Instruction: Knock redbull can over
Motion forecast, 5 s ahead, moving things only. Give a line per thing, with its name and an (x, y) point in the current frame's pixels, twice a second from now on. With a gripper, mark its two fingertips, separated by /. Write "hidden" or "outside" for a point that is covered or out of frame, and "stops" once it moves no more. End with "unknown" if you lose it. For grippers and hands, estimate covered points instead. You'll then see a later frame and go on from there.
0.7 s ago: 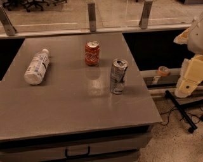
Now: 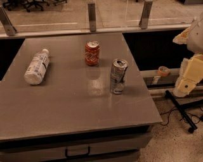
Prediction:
blue and silver Red Bull can: (118, 77) (118, 77) (118, 77) (118, 77) (118, 77) (118, 77) (117, 78) (118, 77) (110, 74) (100, 73) (95, 77)
robot gripper: (174, 41)/(177, 95) (166, 49)/(169, 97) (155, 53)/(157, 97) (142, 54)/(144, 97) (128, 56)/(130, 96) (119, 62)/(119, 92) (109, 67)/(108, 88) (110, 70)/(109, 83) (104, 69)/(103, 81) (95, 69)/(94, 82) (91, 73)/(92, 87)

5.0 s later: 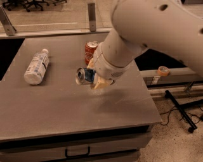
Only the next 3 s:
blue and silver Red Bull can: (95, 77) (96, 85) (98, 92) (101, 97) (101, 102) stops
robot gripper: (91, 73)/(92, 87) (94, 83)/(96, 97) (97, 90)/(100, 104) (99, 90)/(105, 110) (99, 83)/(113, 115) (103, 66)/(120, 110) (118, 53)/(135, 100)

